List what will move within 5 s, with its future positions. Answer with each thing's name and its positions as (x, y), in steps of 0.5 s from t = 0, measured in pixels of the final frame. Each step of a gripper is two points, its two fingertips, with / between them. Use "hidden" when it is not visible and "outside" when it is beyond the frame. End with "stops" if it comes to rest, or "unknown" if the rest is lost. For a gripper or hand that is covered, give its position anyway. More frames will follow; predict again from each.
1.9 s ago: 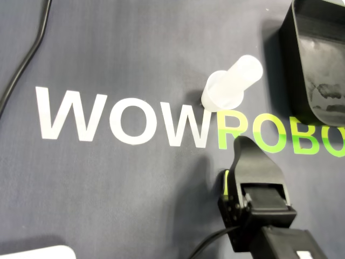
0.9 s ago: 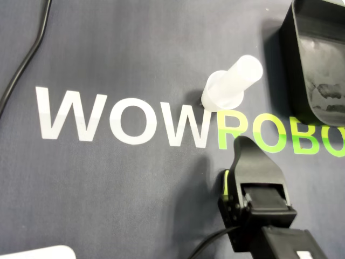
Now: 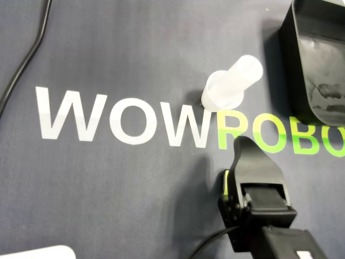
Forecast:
gripper: (224, 155)/(220, 173) (224, 155)/(220, 173) (224, 155)/(221, 173) (230, 135)/(226, 154) (239, 95)/(250, 110) (251, 76)/(278, 82) (249, 48)/(277, 53) (233, 47)/(259, 52) (220, 46)/(245, 49) (215, 52)/(238, 54) (209, 61)/(231, 62)

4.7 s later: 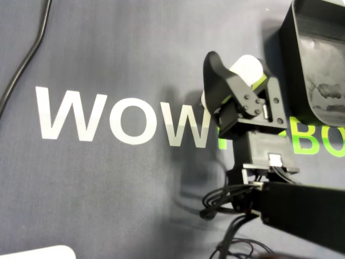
translucent white plastic tube: (236, 80) (238, 82) (240, 82) (242, 80) (269, 54) (302, 23) (343, 1) hidden hidden hidden hidden
gripper: (211, 58)/(234, 60) (213, 61)/(230, 62) (222, 61)/(230, 62) (224, 60)/(228, 60) (235, 43)/(240, 44) outside outside outside outside outside outside

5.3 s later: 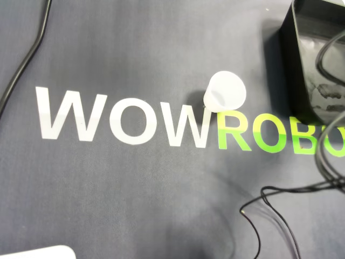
translucent white plastic tube: hidden (343, 43) (321, 77) (297, 102) (281, 91) (263, 70) (250, 60) (243, 66) (235, 73) (235, 78) (236, 83)
gripper: outside outside (337, 34)/(339, 38) (268, 79)/(273, 80) (248, 59)/(254, 59) (243, 40)/(248, 40) (226, 37)/(231, 37) (218, 39)/(222, 39) (213, 60)/(217, 60) (206, 49)/(225, 49) (240, 5)/(265, 7)

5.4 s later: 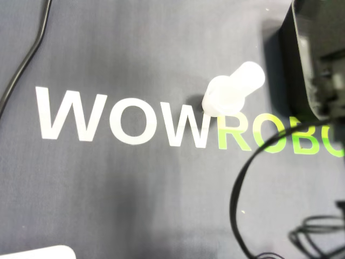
gripper: outside (278, 71)/(269, 91) (235, 138)/(230, 158) (232, 148)/(227, 168) stops

